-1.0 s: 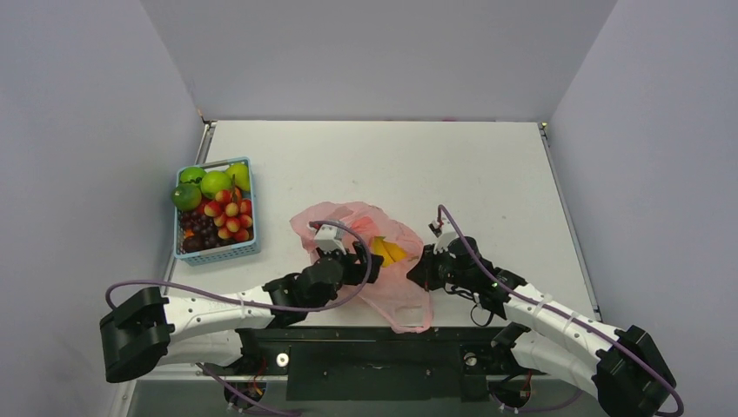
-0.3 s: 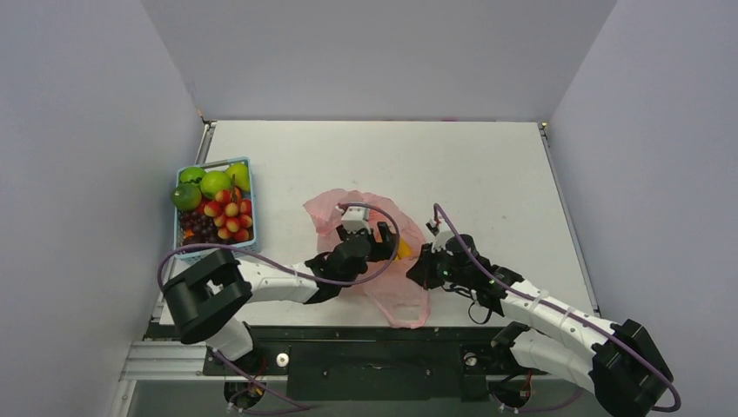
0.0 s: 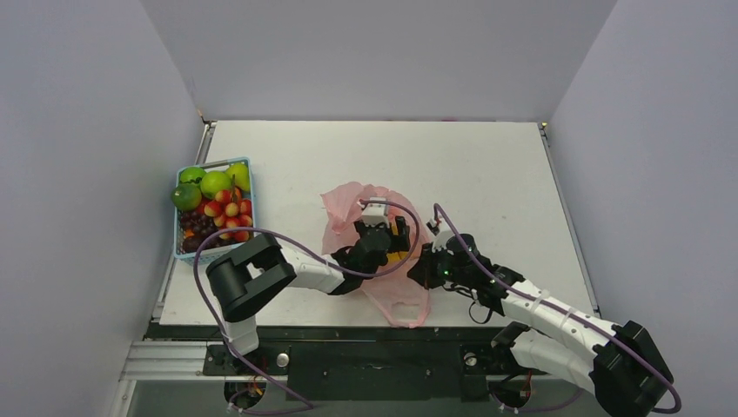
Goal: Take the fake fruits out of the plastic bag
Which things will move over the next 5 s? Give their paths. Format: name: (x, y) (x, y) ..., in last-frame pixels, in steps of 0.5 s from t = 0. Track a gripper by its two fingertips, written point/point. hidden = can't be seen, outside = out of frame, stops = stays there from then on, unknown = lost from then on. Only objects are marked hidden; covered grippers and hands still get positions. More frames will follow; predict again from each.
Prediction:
yellow banana bunch: (394, 250) (406, 245) (402, 238) (395, 230) (397, 227) (398, 242) (409, 263) (354, 248) (266, 216) (210, 189) (184, 180)
pink plastic bag: (377, 245) (381, 242) (379, 242) (381, 241) (385, 241) (392, 232) (420, 208) (486, 198) (485, 196) (470, 200) (460, 202)
robot's left gripper: (381, 224)/(408, 226) (401, 223)/(406, 224) (400, 218)/(403, 219) (382, 201)/(386, 202) (374, 189)/(378, 190) (377, 209)/(379, 209) (404, 233)/(405, 233) (344, 216)/(347, 215) (204, 200)/(208, 198) (149, 192)/(151, 188) (143, 202)/(143, 199)
robot's right gripper: (408, 273)/(410, 273) (412, 271)/(413, 271) (412, 268)/(413, 267) (410, 266)/(412, 266) (409, 271)/(411, 270) (422, 259)/(424, 258) (453, 238)/(455, 238) (490, 235)/(492, 236) (480, 243)/(482, 244) (472, 244)/(474, 245) (468, 242)/(470, 243)

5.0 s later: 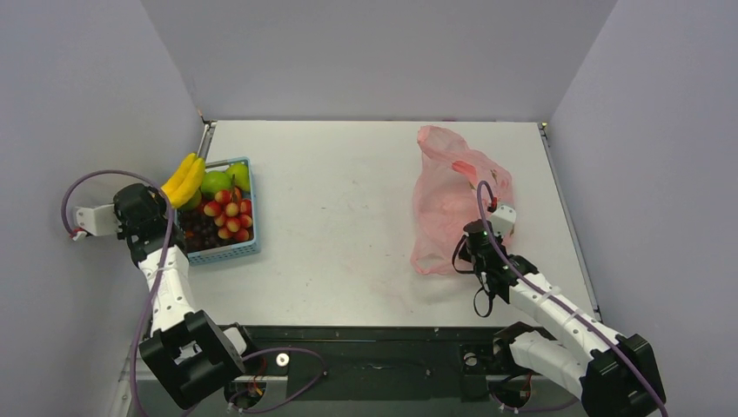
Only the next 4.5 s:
yellow banana bunch: (184, 181) (191, 186) (201, 180) (216, 175) (217, 177) (213, 179) stops
pink plastic bag: (460, 202) (458, 203) (456, 204) (454, 205) (453, 205) (453, 205) (452, 200) (477, 154) (518, 154) (528, 152)
robot's left gripper: (144, 204)/(144, 200) (156, 215)/(156, 211) (166, 209)/(166, 205) (175, 187)/(176, 184) (171, 202)/(176, 183) (160, 205)/(170, 177) (230, 202)/(247, 189) (321, 252)/(340, 251) (305, 245)/(327, 244) (252, 220)/(274, 220)
robot's right gripper: (468, 242)/(470, 243) (466, 243)/(468, 244) (464, 244)/(466, 244) (463, 245)/(465, 245) (463, 246)/(465, 246) (462, 246)/(464, 247) (464, 243)/(466, 244) (484, 178)/(486, 180) (480, 169)/(515, 184) (516, 183)/(555, 196)

